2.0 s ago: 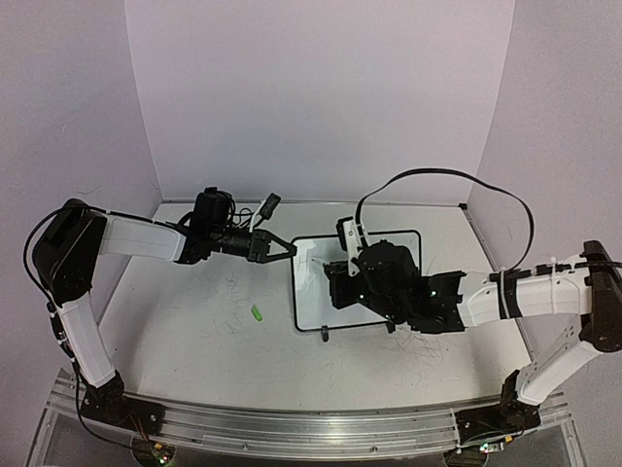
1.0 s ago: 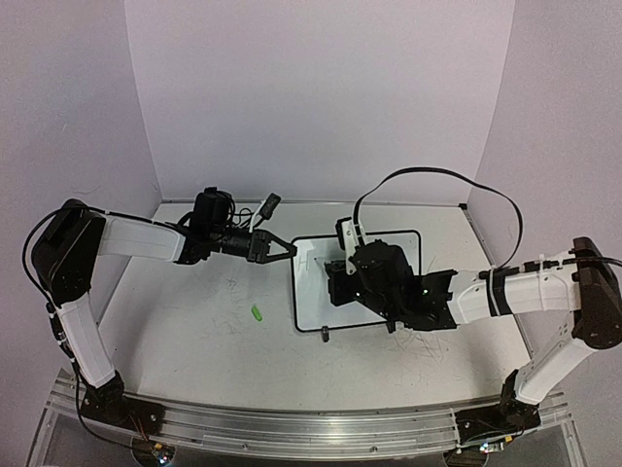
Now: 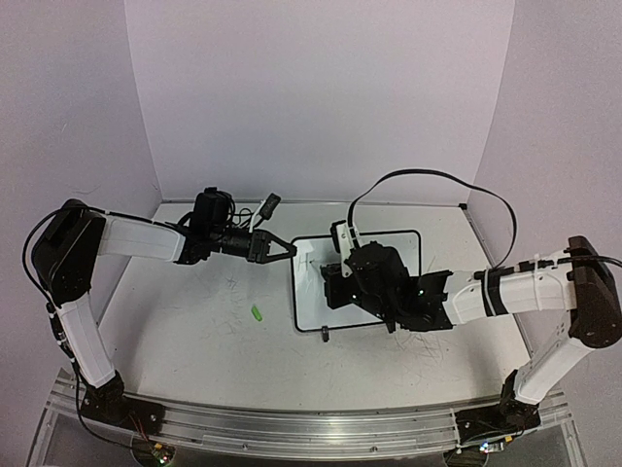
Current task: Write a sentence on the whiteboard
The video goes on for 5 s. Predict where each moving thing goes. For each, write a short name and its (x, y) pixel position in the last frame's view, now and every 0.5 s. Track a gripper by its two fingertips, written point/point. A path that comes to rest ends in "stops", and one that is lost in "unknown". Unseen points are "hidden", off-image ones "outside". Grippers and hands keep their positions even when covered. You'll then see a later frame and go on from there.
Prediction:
white marker with green tip: (324, 270) (324, 275) (327, 278) (329, 275) (329, 270) (326, 270) (334, 266) (333, 269) (332, 267) (332, 269) (331, 279)

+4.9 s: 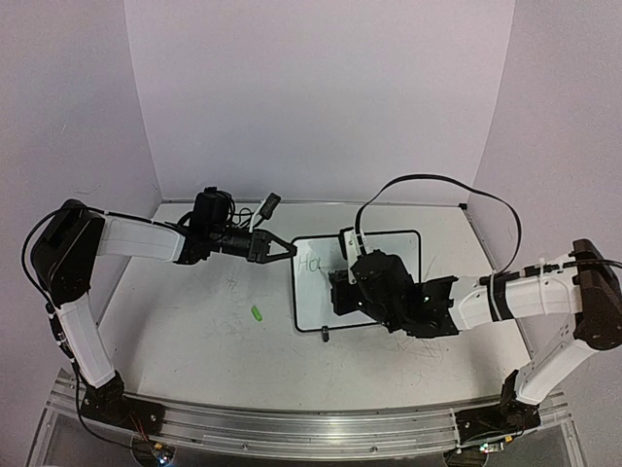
white marker with green tip: (331, 277) (331, 285) (334, 271) (334, 264) (334, 265) (337, 268) stops
robot's right gripper: (332, 277)/(336, 276) (332, 284)/(335, 284) (335, 271)/(338, 270) (334, 265)/(337, 264) (334, 265)/(337, 264) (337, 266)/(340, 265) (339, 271)/(342, 270) (330, 274)/(334, 273) (347, 269)/(351, 268) (343, 273)/(346, 272) (340, 271)/(344, 271)

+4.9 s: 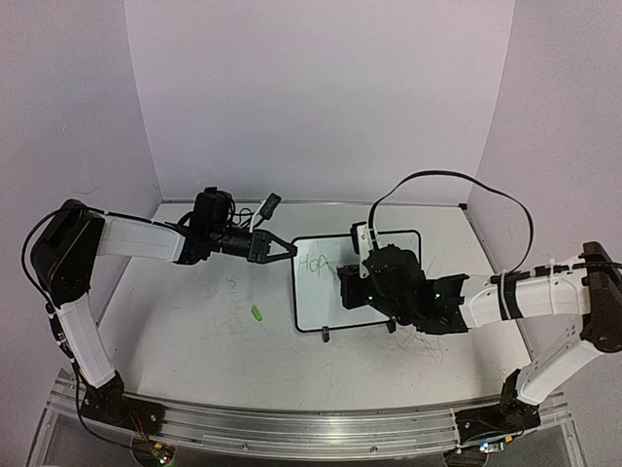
white marker with green tip: (339, 271) (342, 270) (344, 269) (345, 268) (342, 268) (344, 273) (349, 274) (357, 266) stops
robot's right gripper: (340, 271)/(343, 271) (342, 270)/(345, 270) (346, 267)/(350, 267) (346, 266)/(350, 266) (343, 268)/(346, 268) (342, 273)/(345, 273) (349, 274)/(352, 274) (356, 266)/(360, 265) stops

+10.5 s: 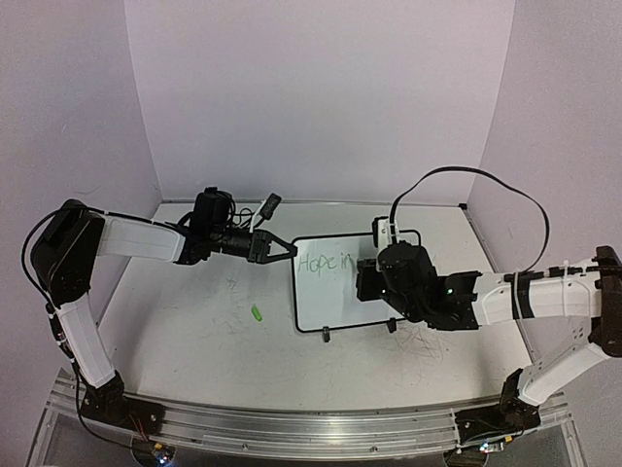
white marker with green tip: (360, 265) (361, 271) (363, 275) (370, 270) (380, 263) (382, 262) (379, 263) (376, 263) (375, 263) (374, 260) (372, 258)
robot's right gripper: (360, 264)/(364, 264) (362, 269)/(365, 269) (363, 276)/(367, 276) (363, 276)/(367, 275) (386, 259)/(390, 259) (383, 259)/(386, 258) (379, 262)/(382, 262) (377, 263)/(380, 263) (374, 265)/(377, 264) (373, 259)/(376, 259) (372, 258)/(375, 258)

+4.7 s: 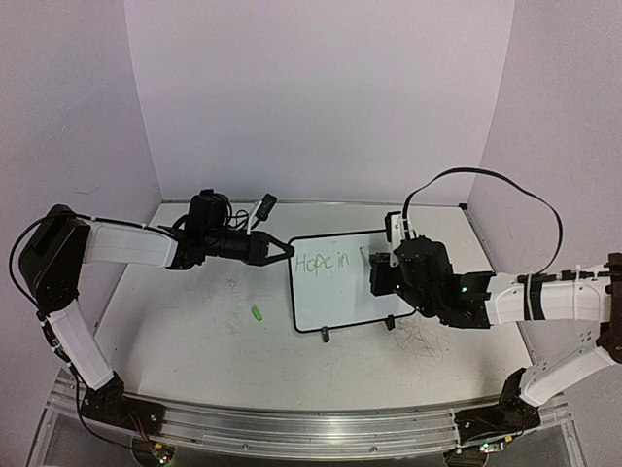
white marker with green tip: (372, 258) (372, 258) (371, 258) (369, 260) (366, 263) (367, 268) (370, 272) (367, 275) (373, 270) (376, 265) (375, 261)
robot's right gripper: (372, 258)/(375, 258) (372, 258)/(375, 258) (373, 259)/(376, 259) (370, 260)/(373, 259) (366, 262)/(370, 262) (368, 267)/(371, 267) (372, 271)/(375, 271) (368, 275)/(371, 275) (376, 266)/(380, 266) (376, 269)/(379, 269) (375, 261)/(379, 261)

